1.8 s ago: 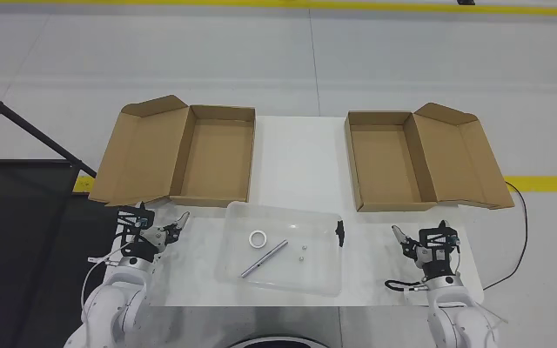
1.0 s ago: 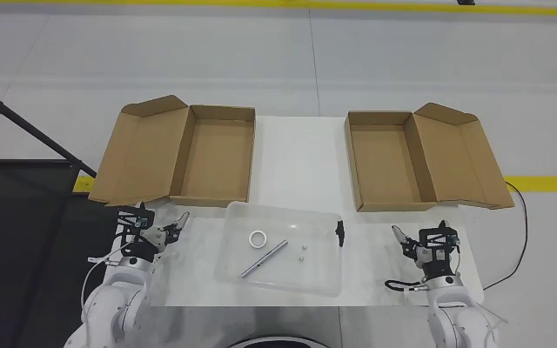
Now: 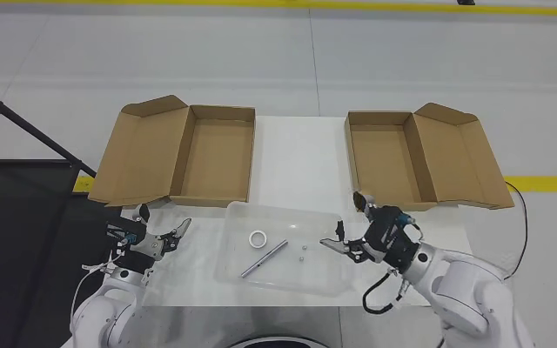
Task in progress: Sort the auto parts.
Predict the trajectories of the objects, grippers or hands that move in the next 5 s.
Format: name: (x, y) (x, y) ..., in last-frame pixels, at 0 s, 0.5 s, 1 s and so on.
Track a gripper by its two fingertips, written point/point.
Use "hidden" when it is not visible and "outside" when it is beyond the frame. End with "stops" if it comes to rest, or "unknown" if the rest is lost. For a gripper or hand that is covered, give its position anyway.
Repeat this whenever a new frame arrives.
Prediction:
robot's right gripper: (320, 243)/(357, 191) (309, 254)/(343, 198) (289, 266)/(306, 220) (297, 250)/(301, 237) (299, 252)/(304, 239) (298, 235)/(298, 235) (303, 215)/(304, 215) (307, 210)/(307, 210) (355, 173)/(355, 173) (397, 171)/(398, 170) (383, 164)/(384, 164)

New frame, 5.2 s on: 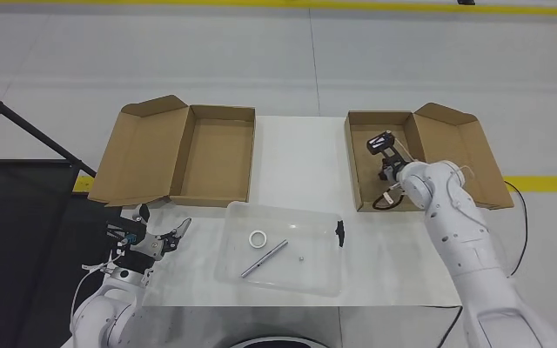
clear plastic tray: (280, 249) (280, 249) (280, 249) (280, 249) (280, 249) (280, 249) (280, 249) (281, 245) (283, 238) stops
robot's right gripper: (381, 165)/(382, 165) (375, 169)/(391, 161) (348, 174)/(377, 148) (298, 247)/(305, 215) (295, 271)/(297, 246) (302, 266)/(304, 249) (299, 257)/(299, 256) (332, 195)/(332, 195) (377, 174)/(378, 173) (388, 181)/(388, 181) (383, 182)/(397, 175)

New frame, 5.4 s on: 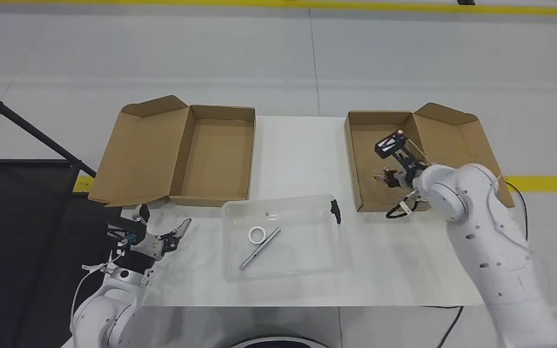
robot's left gripper: (139, 205)/(193, 221) (143, 196)/(197, 217) (199, 180)/(242, 227) (214, 185)/(253, 236) (238, 188)/(265, 248) (239, 192)/(264, 250) (248, 204)/(269, 261) (245, 201)/(267, 258) (245, 213)/(269, 260) (253, 218)/(270, 246) (250, 216)/(267, 239)
robot's right gripper: (373, 177)/(405, 157) (354, 187)/(394, 138) (366, 225)/(402, 166) (370, 228)/(407, 170) stops

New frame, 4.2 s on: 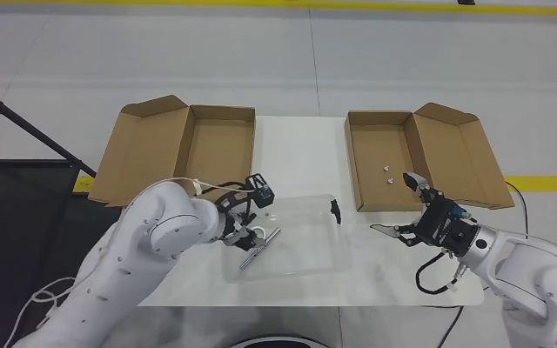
white ring: (257, 235) (257, 235) (257, 235) (257, 235) (257, 236) (255, 237) (254, 238) (258, 236) (259, 221) (255, 197) (218, 155)
robot's left gripper: (247, 215)/(267, 248) (255, 218)/(270, 242) (251, 217)/(266, 237) (251, 218)/(265, 235) (251, 223)/(260, 233) (252, 222)/(261, 232) (248, 224)/(257, 234) (253, 231)/(254, 232) (263, 210)/(263, 211) (266, 201)/(266, 202) (210, 148)/(211, 148)

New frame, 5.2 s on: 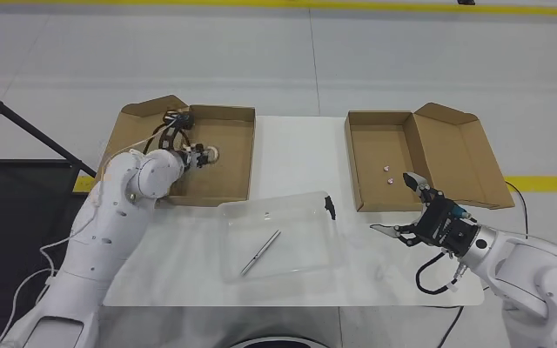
metal rod: (260, 253) (262, 254) (262, 254) (262, 254) (262, 254) (262, 254) (262, 254) (262, 254) (262, 254) (265, 250) (263, 195)
robot's left gripper: (205, 152)/(206, 152) (211, 157)/(217, 159) (198, 139)/(241, 151) (241, 173)/(281, 211) (245, 187)/(282, 230) (246, 214)/(280, 256) (255, 237)/(272, 257) (257, 240)/(271, 257) (256, 247)/(269, 262) (264, 249)/(265, 250) (263, 196)/(264, 196)

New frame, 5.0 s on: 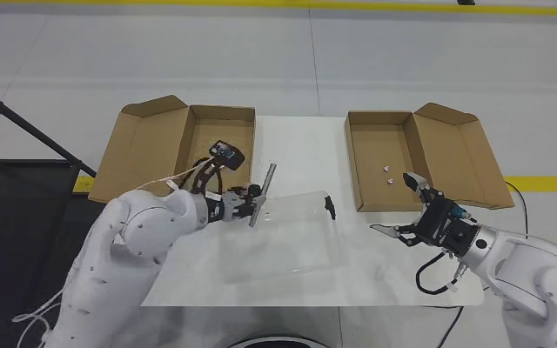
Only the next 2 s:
metal rod: (263, 195) (230, 162) (218, 154) (233, 169) (230, 169)
robot's left gripper: (263, 196)/(264, 196) (238, 164)/(239, 164) (218, 155)/(219, 156) (233, 169)/(234, 169) (215, 156)/(245, 167)

